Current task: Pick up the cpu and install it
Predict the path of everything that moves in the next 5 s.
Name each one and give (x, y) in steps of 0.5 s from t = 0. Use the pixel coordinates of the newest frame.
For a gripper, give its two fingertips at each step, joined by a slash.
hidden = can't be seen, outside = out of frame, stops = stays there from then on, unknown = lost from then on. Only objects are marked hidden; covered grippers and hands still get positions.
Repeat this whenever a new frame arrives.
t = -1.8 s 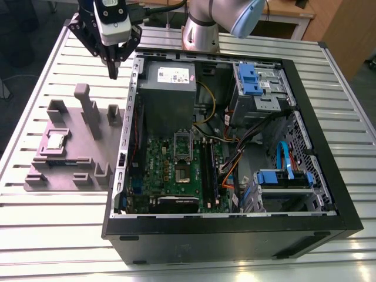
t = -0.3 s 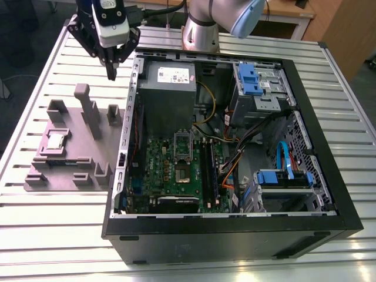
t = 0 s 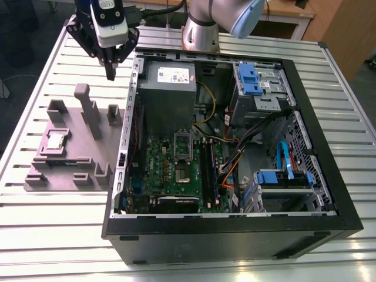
robot gripper: (109, 80)/(112, 80) (108, 80)/(111, 80) (107, 80)/(110, 80) (105, 80)/(109, 80) (103, 80)/(107, 80) (100, 80)/(103, 80) (94, 80)/(98, 80) (89, 80)/(92, 80) (83, 80)/(86, 80) (80, 80)/(84, 80) (78, 80)/(81, 80)

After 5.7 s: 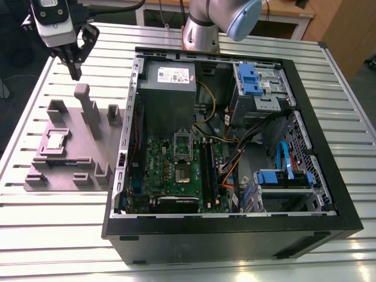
robot gripper: (74, 80)/(78, 80) (70, 80)/(74, 80) (66, 79)/(70, 79) (63, 79)/(66, 79) (58, 79)/(62, 79) (55, 79)/(58, 79) (51, 79)/(55, 79) (49, 79)/(52, 79) (45, 79)/(49, 79) (39, 79)/(42, 79) (32, 79)/(35, 79)

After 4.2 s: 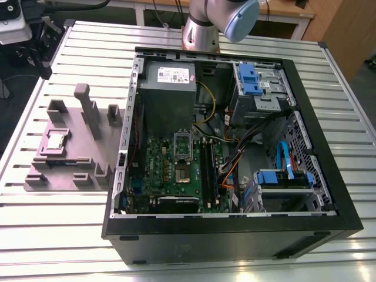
robot gripper: (43, 79)/(47, 79) (36, 79)/(39, 79) (30, 79)/(33, 79) (25, 79)/(28, 79) (25, 79)/(28, 79) (24, 79)/(29, 79) (22, 78)/(31, 79) (17, 77)/(34, 79) (14, 78)/(37, 80) (13, 80)/(40, 82) (14, 81)/(41, 83)

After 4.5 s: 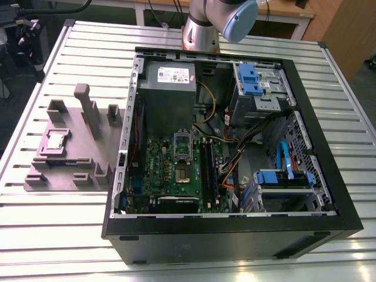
robot gripper: (13, 80)/(40, 82) (14, 81)/(41, 83) (15, 82)/(41, 83) (15, 82)/(42, 84) (16, 83)/(42, 85) (16, 84)/(43, 86) (17, 85)/(43, 87) (18, 86)/(44, 88) (18, 87)/(44, 89) stops

